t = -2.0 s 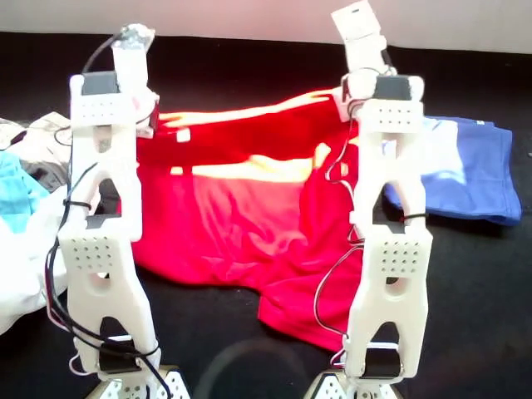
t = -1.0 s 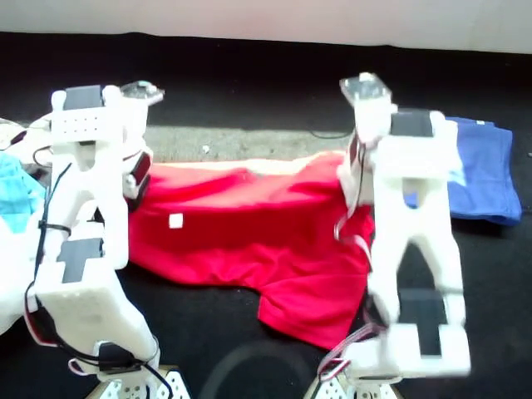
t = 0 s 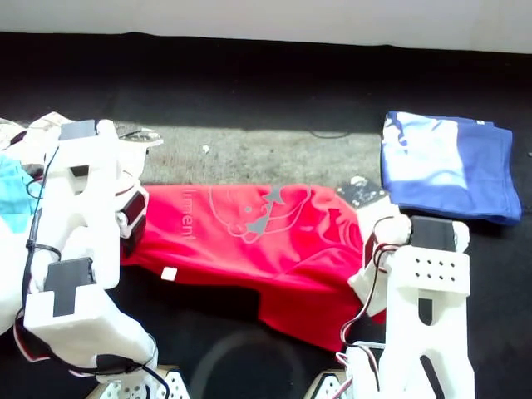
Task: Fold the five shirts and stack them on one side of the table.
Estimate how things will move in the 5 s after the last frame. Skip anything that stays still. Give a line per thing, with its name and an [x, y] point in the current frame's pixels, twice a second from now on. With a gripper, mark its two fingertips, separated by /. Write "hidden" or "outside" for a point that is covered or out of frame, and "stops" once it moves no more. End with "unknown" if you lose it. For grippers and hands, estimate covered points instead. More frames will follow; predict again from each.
white shirt: [36, 255] [37, 254] [38, 253] [38, 251] [38, 250] [38, 249] [41, 247] [38, 240] stops
left gripper: [127, 257]/[121, 254] [109, 253]/[100, 248] [91, 249]/[78, 242] [81, 241]/[66, 234] [82, 228]/[69, 223] [82, 215]/[72, 213] [100, 238]/[92, 236] [47, 241]/[39, 241] [91, 238]/[76, 241] [139, 225]/[119, 228] [161, 204]/[139, 205]
right gripper: [374, 314]/[380, 311] [374, 306]/[383, 301] [374, 298]/[387, 291] [369, 285]/[382, 278] [356, 265]/[366, 261] [343, 245]/[350, 243] stops

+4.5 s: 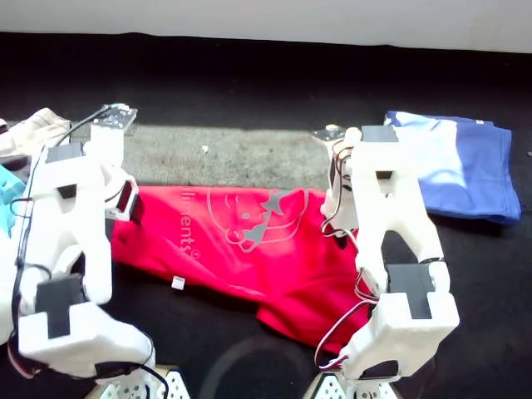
left gripper: [139, 225]/[119, 228] [161, 204]/[139, 205] [159, 187]/[135, 189] [128, 252]/[106, 252] [126, 250]/[111, 250] [125, 248]/[115, 248] [133, 259]/[120, 259] [144, 276]/[121, 277] [127, 267]/[105, 270] [137, 264]/[116, 268] [120, 279]/[98, 282]
right gripper: [341, 247]/[347, 245] [341, 247]/[347, 245] [327, 249]/[334, 248] stops

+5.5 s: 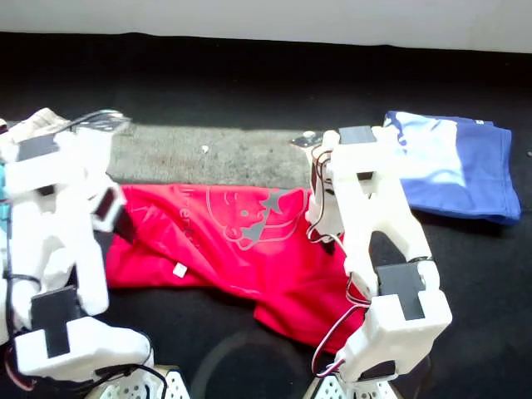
left gripper: [133, 243]/[110, 247] [169, 249]/[144, 248] [160, 239]/[146, 238] [152, 239]/[146, 237] [153, 246]/[146, 244] [134, 252]/[128, 250] [111, 268]/[106, 264] [123, 298]/[98, 288] [123, 254]/[105, 250] [141, 215]/[132, 214] [146, 202]/[139, 201]
right gripper: [328, 254]/[335, 252] [328, 254]/[335, 252] [328, 254]/[335, 252] [328, 254]/[335, 252] [328, 254]/[335, 252] [328, 254]/[335, 252] [328, 254]/[335, 252] [328, 254]/[335, 252] [327, 248]/[333, 246] [324, 237]/[331, 234] [342, 232]/[348, 230]

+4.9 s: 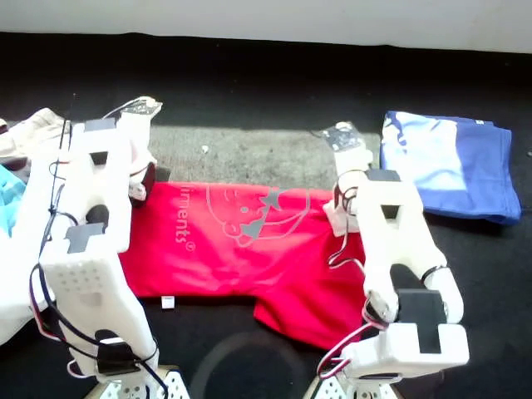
red t-shirt: [249, 252] [252, 227] [254, 217] [254, 217] [252, 214] [250, 210] [250, 210] [250, 210] [250, 210] [249, 208] [246, 201]
left gripper: [145, 207]/[138, 206] [150, 182]/[142, 181] [143, 161]/[135, 161] [140, 194]/[132, 192] [140, 227]/[133, 225] [136, 215]/[130, 215] stops
right gripper: [341, 237]/[347, 235] [344, 210]/[351, 209] [345, 185]/[352, 183] [333, 199]/[340, 197] [318, 251]/[327, 247] [305, 299]/[316, 292] [296, 297]/[311, 287] [298, 291]/[314, 282] [293, 314]/[306, 305] [300, 307]/[309, 301] [305, 269]/[313, 264]

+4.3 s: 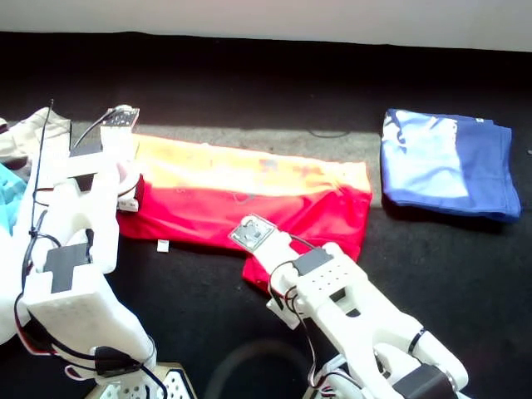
red t-shirt: [250, 210] [247, 204] [244, 198] [241, 191] stops
left gripper: [136, 214]/[130, 214] [136, 214]/[130, 214] [136, 214]/[130, 214] [136, 214]/[130, 214] [136, 214]/[130, 214] [136, 214]/[130, 214] [136, 214]/[130, 214] [136, 214]/[130, 214] [136, 214]/[130, 214] [140, 202]/[120, 204] [142, 192]/[114, 196]
right gripper: [298, 322]/[307, 315] [303, 284]/[311, 279] [308, 246]/[316, 242] [313, 209]/[320, 206] [298, 214]/[305, 211] [282, 219]/[291, 215] [267, 224]/[276, 219] [263, 213]/[273, 209] [263, 220]/[272, 216] [290, 214]/[298, 210] [318, 218]/[326, 215]

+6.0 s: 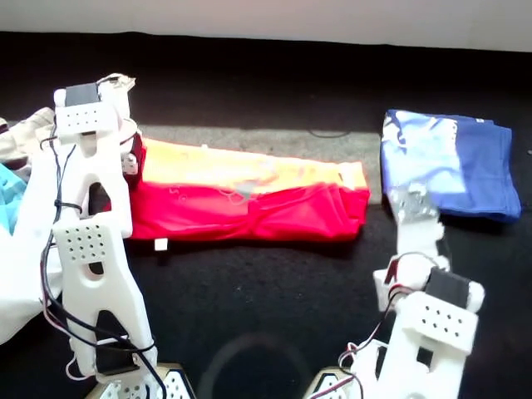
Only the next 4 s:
red t-shirt: [239, 194] [265, 194] [291, 194] [303, 192] [303, 195] [303, 202] stops
left gripper: [135, 189]/[128, 188] [214, 193]/[208, 191] [293, 198]/[287, 194] [334, 198]/[328, 194] [324, 199]/[317, 195] [314, 211]/[307, 207] [330, 221]/[323, 216] [330, 208]/[323, 203] [331, 197]/[325, 192]
right gripper: [384, 311]/[392, 311] [384, 319]/[392, 319] [384, 327]/[392, 328] stops

